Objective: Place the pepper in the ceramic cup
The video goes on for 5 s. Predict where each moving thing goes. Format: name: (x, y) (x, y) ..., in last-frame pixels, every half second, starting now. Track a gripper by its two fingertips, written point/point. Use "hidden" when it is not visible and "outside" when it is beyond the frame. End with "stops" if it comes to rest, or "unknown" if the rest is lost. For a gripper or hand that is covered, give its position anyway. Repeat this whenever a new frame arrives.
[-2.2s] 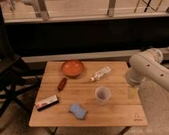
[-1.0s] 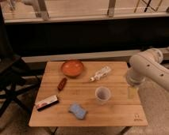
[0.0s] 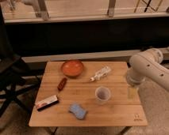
robot's right gripper: (130, 99)/(124, 80) (127, 98)/(121, 79) (117, 95)/(111, 77) (110, 94)/(104, 76) (104, 92)/(97, 75) (98, 90)/(90, 75) (95, 90)/(86, 75) (92, 89)/(81, 75) (89, 88)/(76, 76) (86, 87)/(74, 76) (84, 86)/(70, 76)

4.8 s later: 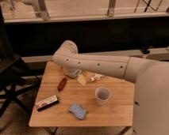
robot's right gripper: (84, 87)/(71, 76) (81, 86)/(68, 77) (79, 86)/(65, 77) (76, 85)/(62, 76) (74, 84)/(60, 76) (73, 83)/(59, 75) (72, 83)/(58, 76) (71, 84)/(57, 77) (71, 85)/(58, 78) (71, 85)/(58, 79) (71, 86)/(58, 80)

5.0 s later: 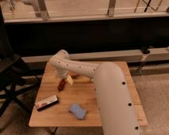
robot's right gripper: (71, 86)/(58, 80) (71, 87)/(58, 81) (71, 87)/(58, 81) (71, 87)/(57, 82) (70, 88)/(57, 82) (70, 88)/(57, 83) (70, 88)/(57, 83) (70, 89)/(56, 83) stops

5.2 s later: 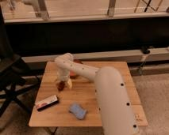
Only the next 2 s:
dark red pepper: (62, 84) (62, 84) (62, 84) (64, 82) (65, 80)
robot's right gripper: (70, 90)/(56, 85) (69, 90)/(57, 86) (68, 90)/(58, 87) (64, 89)/(62, 88) (65, 86)/(63, 86)

